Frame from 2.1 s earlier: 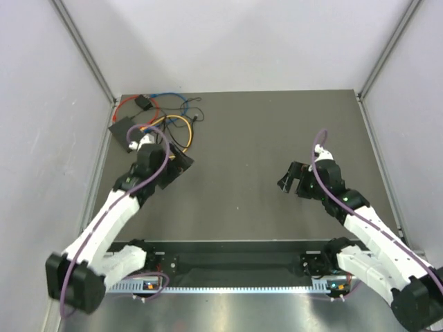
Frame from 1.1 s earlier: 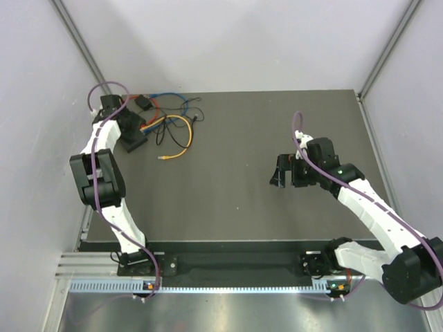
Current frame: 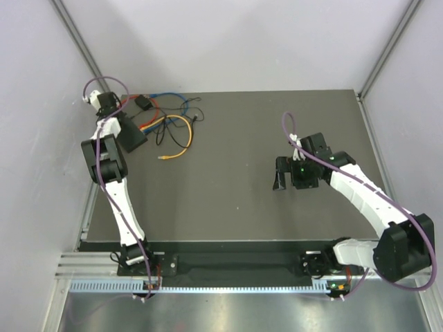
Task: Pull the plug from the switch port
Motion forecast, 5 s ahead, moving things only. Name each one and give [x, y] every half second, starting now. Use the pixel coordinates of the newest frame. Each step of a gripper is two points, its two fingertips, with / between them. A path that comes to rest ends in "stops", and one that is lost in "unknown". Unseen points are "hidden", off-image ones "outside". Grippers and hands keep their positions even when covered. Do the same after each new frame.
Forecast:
black network switch: [128, 134] [132, 138] [147, 151] [159, 157] [166, 160] [166, 160] [166, 160] [163, 174] [168, 194] stops
black ethernet cable: [174, 131] [177, 133] [192, 135] [203, 136] [210, 137] [210, 137] [210, 137] [209, 144] [215, 158] stops
blue ethernet cable: [170, 110] [170, 111] [174, 115] [179, 118] [183, 120] [183, 120] [183, 120] [179, 127] [182, 144] stops
yellow ethernet cable: [172, 135] [174, 138] [190, 141] [201, 143] [208, 144] [208, 144] [208, 144] [206, 150] [213, 167] stops
red ethernet cable: [138, 109] [140, 111] [150, 119] [159, 124] [165, 127] [165, 127] [164, 128] [159, 136] [163, 156] stops
black power adapter with cord: [143, 102] [143, 103] [145, 111] [150, 116] [154, 119] [154, 119] [154, 119] [154, 127] [157, 147] stops
robot's left gripper: [117, 117]/[117, 117] [122, 122]/[122, 122] [134, 136]/[134, 136] [165, 145]/[165, 145] [169, 137]/[169, 137] [179, 133]/[179, 133] [168, 140]/[168, 140] [166, 160]/[166, 160] [175, 180]/[175, 180] [168, 172]/[168, 172] [171, 183]/[171, 183]
robot's right gripper: [275, 188]/[297, 187] [273, 186]/[295, 186] [268, 183]/[288, 183] [248, 172]/[266, 170] [223, 172]/[238, 167] [226, 170]/[242, 164] [231, 171]/[247, 165] [234, 178]/[251, 172] [231, 188]/[246, 183] [205, 195]/[218, 188] [184, 184]/[192, 183]

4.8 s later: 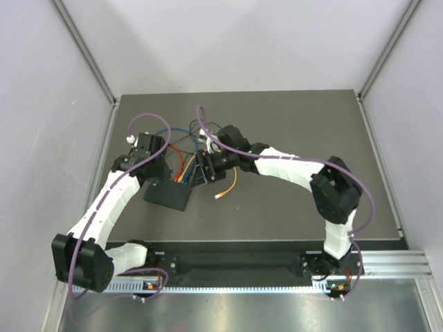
black ethernet cable: [215, 158] [216, 158] [217, 158] [219, 158] [222, 158] [224, 159] [228, 161] [229, 161] [230, 161] [231, 161] [231, 156]
robot's left gripper: [168, 176]/[168, 176] [170, 188]/[170, 188] [174, 198]/[174, 198] [167, 203]/[167, 203] stops
robot's right gripper: [191, 187]/[201, 184] [184, 185]/[191, 185] [188, 183]/[194, 184] [187, 179]/[191, 180] [188, 181]/[191, 182] [185, 182]/[188, 183] [185, 182]/[187, 183] [186, 181]/[187, 182] [187, 182]/[187, 182] [187, 180]/[187, 180] [193, 169]/[193, 169]

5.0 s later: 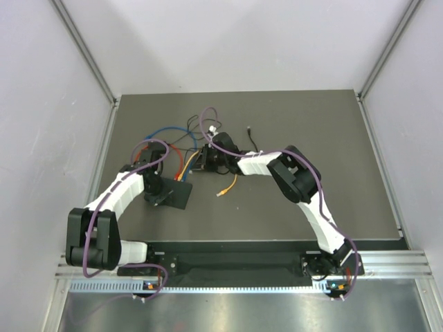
black ethernet cable: [231, 156] [233, 152] [249, 145] [307, 117] [322, 133] [325, 133] [326, 131] [327, 131] [329, 132] [338, 135] [342, 136]
robot's left gripper: [170, 203]/[170, 203] [170, 203]/[170, 203] [170, 202]/[170, 202] [171, 198]/[171, 198] [171, 198]/[171, 198] [171, 194]/[171, 194] [170, 193]/[170, 193] [171, 196]/[171, 196] stops
robot's right gripper: [193, 168]/[193, 168] [200, 166]/[200, 166] [218, 158]/[218, 158] [274, 106]/[274, 106] [297, 125]/[301, 129] [291, 127]/[303, 135] [208, 158]/[216, 161] [187, 173]/[192, 175] [184, 175]/[188, 177] [182, 180]/[186, 182] [182, 181]/[184, 183]

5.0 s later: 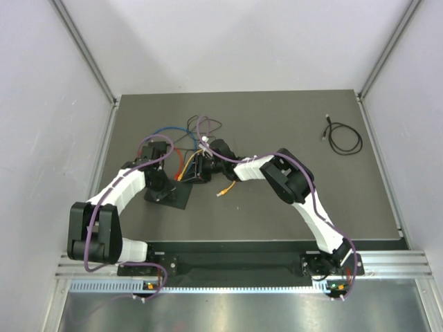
blue ethernet cable: [179, 143] [178, 143] [177, 142] [176, 142] [177, 139] [180, 138] [183, 143] [189, 124] [200, 98] [199, 96] [220, 121]
yellow ethernet cable: [213, 166] [213, 166] [213, 164] [213, 164] [214, 161] [215, 159] [212, 156] [207, 148] [206, 149] [211, 155] [212, 158]
robot's right gripper: [182, 181]/[184, 183] [180, 180]/[182, 182] [181, 180]/[182, 181] [183, 179]/[183, 179] [184, 178]/[185, 178] [190, 166]/[190, 166] [214, 173]/[214, 173] [208, 117]/[208, 117] [204, 72]/[204, 72] [209, 90]/[209, 90] [238, 145]/[238, 144]

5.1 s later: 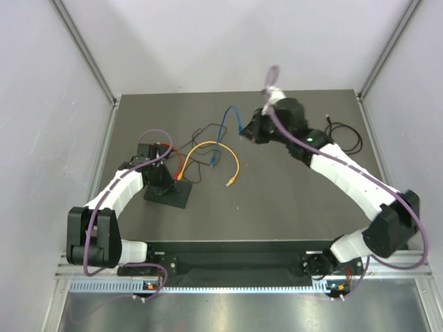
blue ethernet cable: [226, 128] [258, 106] [279, 102] [286, 112] [280, 111] stops
robot's right gripper: [243, 131]/[243, 131] [266, 118]/[266, 118] [290, 100]/[290, 101] [295, 119]/[295, 119] [298, 127]/[299, 127] [299, 129]/[310, 136] [273, 128]/[293, 135] [223, 150]/[240, 153] [206, 174]/[221, 177] [202, 173]/[210, 175] [183, 172]/[189, 174]

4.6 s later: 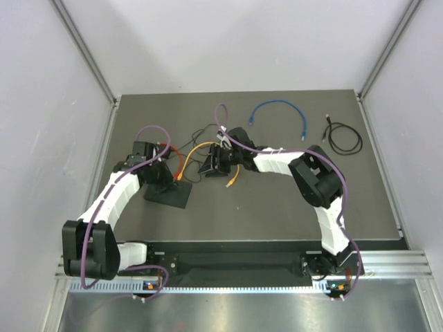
robot's left gripper: [175, 188]/[178, 186] [166, 189]/[170, 187] [166, 190]/[169, 188] [167, 190]/[170, 188] [167, 191]/[171, 189] [168, 193]/[171, 191] stops
robot's right gripper: [199, 173]/[205, 176] [180, 174]/[184, 176] [178, 181]/[181, 183] [177, 179]/[181, 181] [179, 181]/[183, 182] [177, 180]/[181, 181] [179, 179]/[181, 180] stops

